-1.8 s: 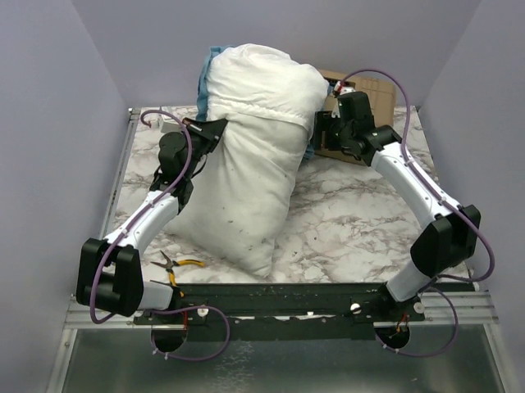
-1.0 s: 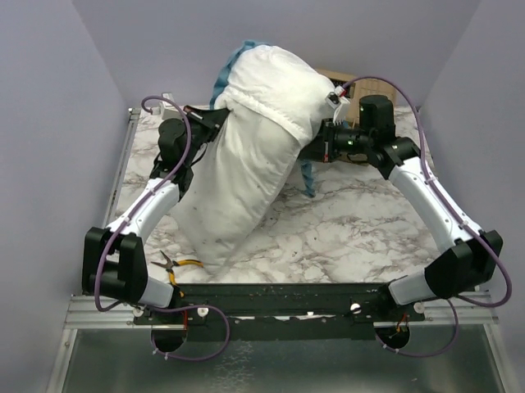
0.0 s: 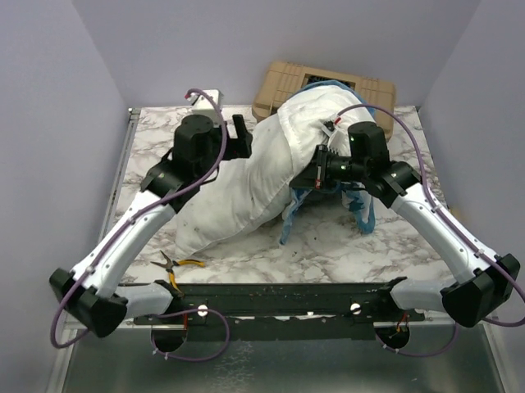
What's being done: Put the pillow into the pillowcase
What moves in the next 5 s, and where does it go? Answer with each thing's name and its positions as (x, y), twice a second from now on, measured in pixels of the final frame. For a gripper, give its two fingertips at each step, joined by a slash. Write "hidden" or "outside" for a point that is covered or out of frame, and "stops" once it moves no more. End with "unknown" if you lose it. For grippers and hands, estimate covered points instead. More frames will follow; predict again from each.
white pillow: (270, 171) (271, 171) (280, 164) (287, 193) (283, 202) (282, 207) (297, 208) (322, 216) (331, 208) (336, 197) (340, 188)
blue and white pillowcase: (328, 147) (328, 147) (331, 150) (321, 233) (321, 240) (323, 240) (329, 238) (353, 241) (357, 238) (360, 236) (364, 235)
robot's left gripper: (223, 135)/(252, 136) (240, 166)/(265, 176) (286, 150)/(286, 150) (289, 137)/(289, 137) (219, 135)/(252, 134) (156, 185)/(183, 173) (204, 178)/(204, 178) (245, 180)/(245, 180) (238, 174)/(258, 174) (187, 180)/(212, 164) (265, 237)/(283, 227)
robot's right gripper: (292, 182)/(292, 182) (290, 177)/(290, 177) (278, 183)/(278, 183) (278, 218)/(278, 218) (273, 211)/(291, 205) (262, 192)/(287, 182) (265, 164)/(289, 164) (238, 164)/(259, 169) (257, 167)/(257, 167) (304, 126)/(304, 126) (305, 124)/(305, 124)

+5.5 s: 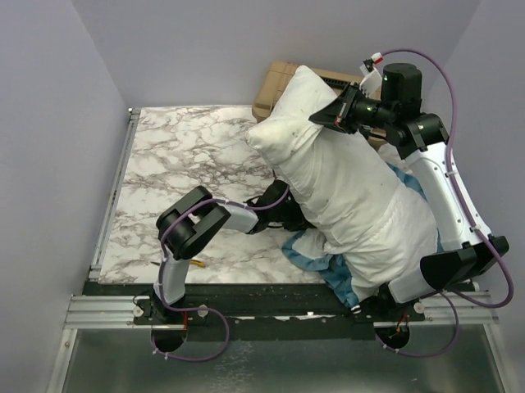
white pillow: (345, 182) (327, 165) (284, 82) (277, 179) (286, 196) (286, 195) (279, 194) (278, 192) (273, 187) (269, 181) (271, 177)
blue and white pillowcase: (370, 233) (345, 218) (228, 134) (189, 164) (188, 164) (190, 163) (204, 165) (206, 166) (211, 168) (227, 177) (244, 182)
robot's left gripper: (313, 227)/(315, 226) (288, 179)/(288, 179) (256, 47)/(256, 47) (253, 158)/(253, 158) (250, 149)/(250, 149) (249, 142)/(266, 143) (241, 149)/(269, 147) (273, 162)/(288, 161) (290, 160)/(290, 160) (332, 165)/(332, 165) (353, 137)/(353, 137)
robot's right gripper: (310, 119)/(310, 119) (306, 112)/(306, 112) (312, 54)/(312, 54) (314, 194)/(325, 201) (348, 187)/(373, 199) (334, 202)/(341, 211) (333, 203)/(333, 203) (334, 202)/(334, 202) (319, 189)/(319, 189) (306, 166)/(306, 166) (298, 144)/(298, 144)

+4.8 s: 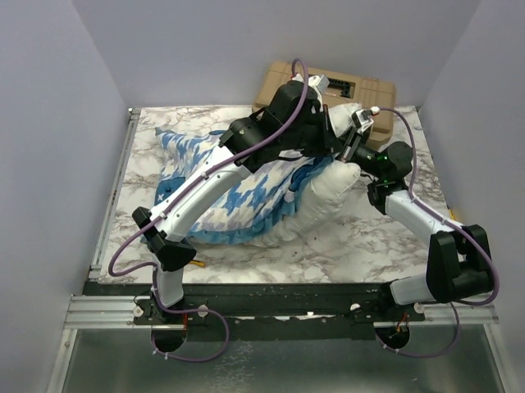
white pillow: (272, 182) (270, 171) (267, 159) (280, 144) (298, 126) (309, 119) (283, 172) (280, 175) (267, 192) (263, 200) (259, 193)
blue and white pillowcase: (242, 187) (248, 175) (255, 163) (258, 163) (264, 161) (277, 151) (250, 201) (245, 201) (230, 205) (215, 208) (208, 207)
robot's left gripper: (344, 148)/(344, 148) (374, 120)/(374, 120) (390, 115)/(390, 115) (321, 83)/(321, 83) (325, 35)/(325, 35) (320, 59)/(320, 59) (278, 142)/(289, 136) (286, 133)/(297, 125) (283, 139)/(299, 128) (293, 147)/(297, 145) (284, 133)/(284, 133)
robot's right gripper: (306, 148)/(306, 148) (281, 153)/(281, 153) (289, 136)/(289, 136) (300, 108)/(300, 108) (304, 65)/(304, 65) (300, 85)/(300, 85) (274, 159)/(274, 159) (273, 158)/(273, 158) (273, 164)/(273, 164) (270, 173)/(270, 173) (272, 157)/(285, 147)

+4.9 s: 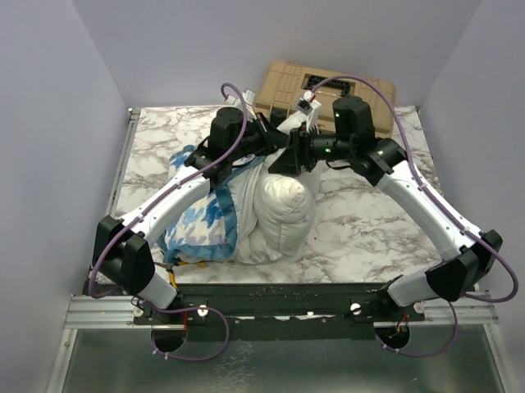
white pillow: (261, 200) (251, 164) (302, 125) (237, 147) (215, 155) (237, 142) (325, 131) (333, 137) (267, 152) (222, 163) (218, 162)
blue and white pillowcase: (210, 209) (202, 201) (237, 180) (220, 182) (207, 200) (201, 188) (259, 152) (284, 154) hidden hidden (226, 192)
robot's left gripper: (292, 140)/(292, 140) (252, 107)/(252, 107) (321, 58)/(321, 58) (188, 118)/(188, 118) (152, 145)/(153, 144) (205, 78)/(206, 78) (354, 75)/(355, 74) (372, 84)/(372, 84) (221, 122)/(221, 122) (164, 138)/(165, 137) (157, 148)/(157, 148)
robot's right gripper: (270, 167)/(278, 161) (307, 122)/(332, 119) (356, 139)/(381, 149) (336, 147)/(355, 154) (281, 175)/(297, 178) (312, 149)/(332, 154) (336, 163)/(357, 172) (354, 168)/(376, 178) (333, 162)/(350, 170) (305, 179)/(323, 185) (286, 155)/(303, 159)

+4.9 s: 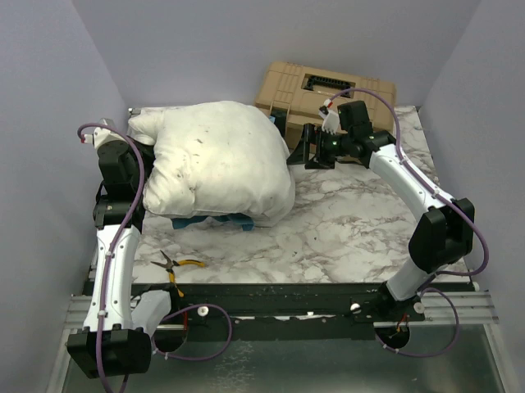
white pillow: (218, 162) (218, 162) (214, 145) (233, 168) (251, 191) (262, 194) (277, 174) (290, 166) (303, 160) (312, 157) (308, 176)
blue and white pillowcase: (226, 192) (226, 192) (238, 182) (273, 203) (309, 225) (315, 224) (314, 193) (317, 171) (321, 151) (335, 138) (339, 158)
robot's left gripper: (157, 147)/(157, 147) (158, 148)/(158, 148) (152, 128)/(152, 128) (173, 145)/(174, 145) (188, 180)/(188, 180) (191, 183)/(192, 183) (198, 174)/(199, 174) (225, 189)/(226, 190) (233, 184)/(234, 184) (249, 186)/(250, 187) (237, 202)/(238, 203)
robot's right gripper: (287, 162)/(304, 167) (280, 158)/(284, 159) (284, 130)/(284, 130) (304, 98)/(304, 98) (308, 175)/(308, 175) (288, 184)/(288, 184) (285, 128)/(285, 128) (270, 144)/(270, 144) (263, 144)/(263, 144) (257, 154)/(257, 154) (271, 156)/(271, 156)

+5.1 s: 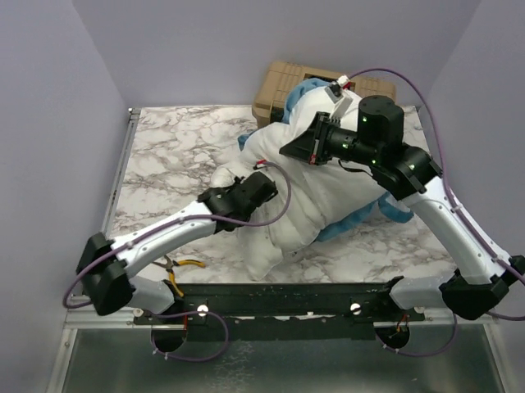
white pillow: (307, 182) (302, 239) (308, 199) (295, 211) (294, 211) (294, 211) (294, 211) (292, 211) (293, 211) (296, 210) (297, 209)
blue and white pillowcase: (340, 164) (339, 249) (345, 195) (341, 198) (338, 203) (336, 203) (335, 201) (334, 200) (334, 199) (337, 196) (339, 192)
robot's left gripper: (232, 201)/(233, 202) (232, 202)/(233, 202) (241, 197)/(242, 197) (199, 179)/(224, 179) (242, 215)/(263, 213) (292, 190)/(292, 190) (277, 197)/(277, 197) (265, 208)/(265, 208) (266, 209)/(266, 209) (273, 211)/(273, 211) (274, 207)/(274, 207)
robot's right gripper: (280, 151)/(280, 151) (293, 202)/(293, 202) (281, 169)/(281, 169) (275, 198)/(275, 198) (275, 187)/(275, 187) (273, 177)/(273, 177) (274, 174)/(283, 177) (276, 153)/(299, 149) (297, 158)/(302, 156) (287, 154)/(287, 154) (312, 158)/(336, 156)

